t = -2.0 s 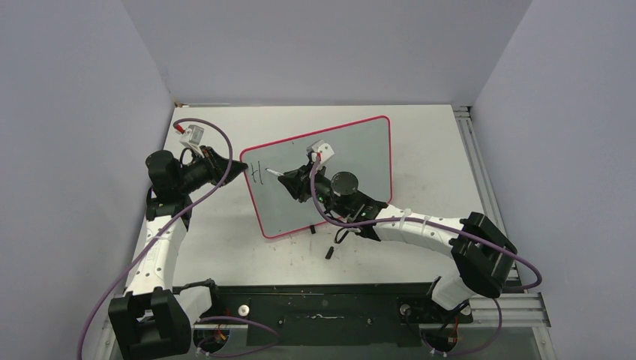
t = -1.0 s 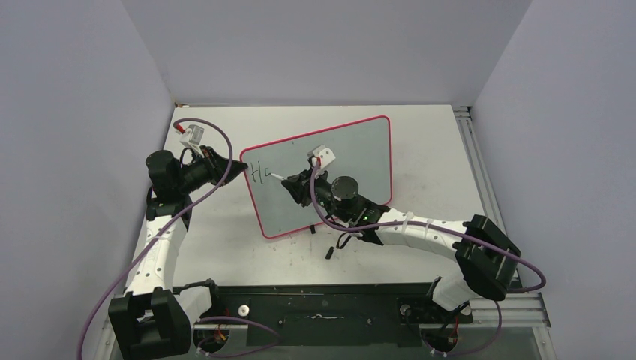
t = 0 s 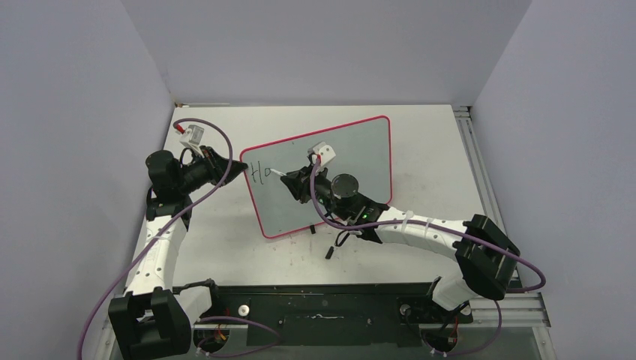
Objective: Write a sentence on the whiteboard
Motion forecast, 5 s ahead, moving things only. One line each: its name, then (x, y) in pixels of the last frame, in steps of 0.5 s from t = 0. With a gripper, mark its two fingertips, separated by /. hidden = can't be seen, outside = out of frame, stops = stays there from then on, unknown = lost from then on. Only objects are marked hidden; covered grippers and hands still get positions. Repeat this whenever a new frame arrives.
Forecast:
white marker pen: (281, 174) (282, 171) (284, 170) (289, 187) (295, 197) (288, 174) (286, 172) (288, 172) (291, 174) (290, 180) (287, 182)
robot's right gripper: (283, 176)/(287, 173) (284, 172)/(288, 170) (286, 172)/(290, 170) (290, 187)/(294, 184) (295, 198)/(299, 195) (289, 176)/(293, 173) (287, 175)/(291, 172) (289, 173)/(293, 171) (294, 175)/(297, 173) (292, 179)/(296, 177) (288, 184)/(292, 181)

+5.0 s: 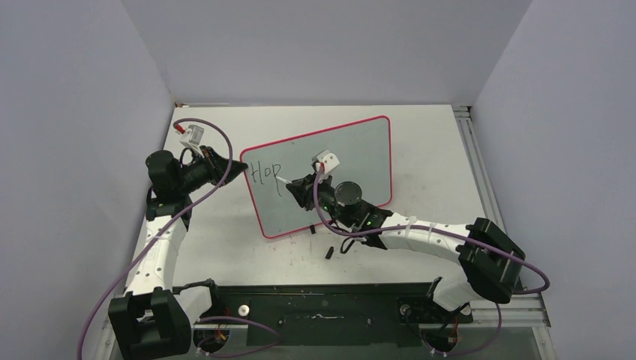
white marker pen: (287, 182) (292, 177) (296, 173) (296, 175) (299, 176) (298, 173) (297, 171) (297, 170) (296, 178) (297, 184) (302, 183)
robot's right gripper: (288, 184)/(292, 181) (297, 175)/(301, 172) (297, 176)/(301, 173) (298, 178)/(302, 175) (301, 176)/(305, 174) (302, 175)/(306, 173) (300, 171)/(304, 168) (299, 172)/(303, 169) (298, 178)/(302, 176) (299, 184)/(302, 182) (303, 184)/(307, 181)

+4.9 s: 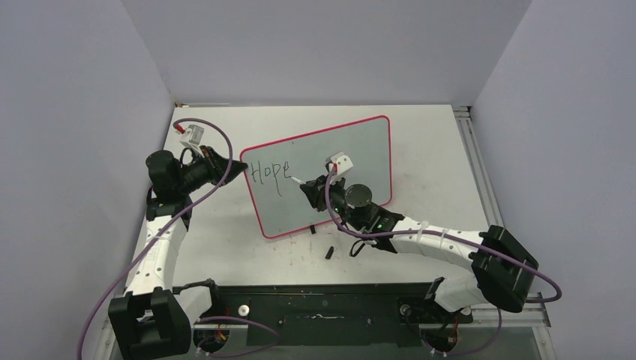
white marker pen: (302, 183) (304, 184) (314, 175) (315, 176) (313, 173) (313, 174) (315, 175) (314, 170) (311, 167) (312, 166) (315, 163)
robot's right gripper: (303, 184)/(307, 182) (305, 185)/(309, 182) (316, 174)/(321, 172) (315, 177)/(319, 174) (314, 172)/(318, 169) (314, 173)/(318, 171) (315, 178)/(319, 175) (314, 168)/(318, 166) (311, 169)/(315, 167) (312, 167)/(316, 165) (317, 165)/(321, 162)

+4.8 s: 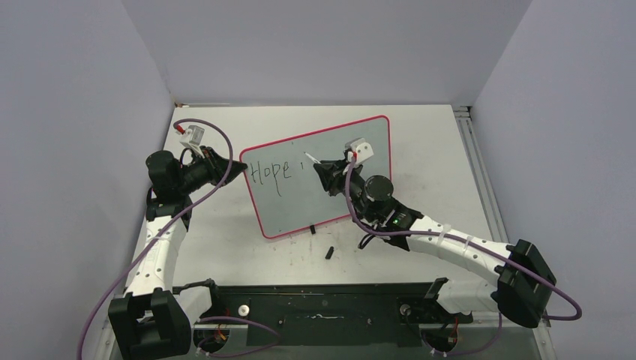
white marker pen: (315, 162) (315, 166) (316, 170) (316, 174) (316, 174) (314, 170) (314, 169) (319, 166) (321, 170) (323, 174) (330, 173)
robot's right gripper: (316, 163)/(321, 161) (316, 167)/(320, 165) (315, 169)/(319, 167) (318, 176)/(322, 174) (318, 177)/(323, 175) (315, 170)/(319, 168) (315, 169)/(320, 167) (319, 166)/(324, 165) (321, 169)/(325, 168) (323, 175)/(327, 173) (331, 172)/(335, 170)

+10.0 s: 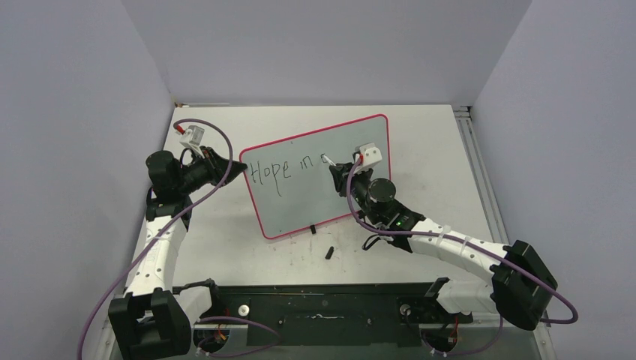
robot's right gripper: (332, 165)/(337, 164) (333, 164)/(338, 163) (336, 164)/(340, 163) (335, 165)/(339, 164) (334, 166)/(339, 164) (336, 167)/(341, 165) (336, 168)/(340, 166) (338, 164)/(342, 163) (337, 164)/(342, 162) (343, 173)/(348, 172) (343, 169)/(347, 167)

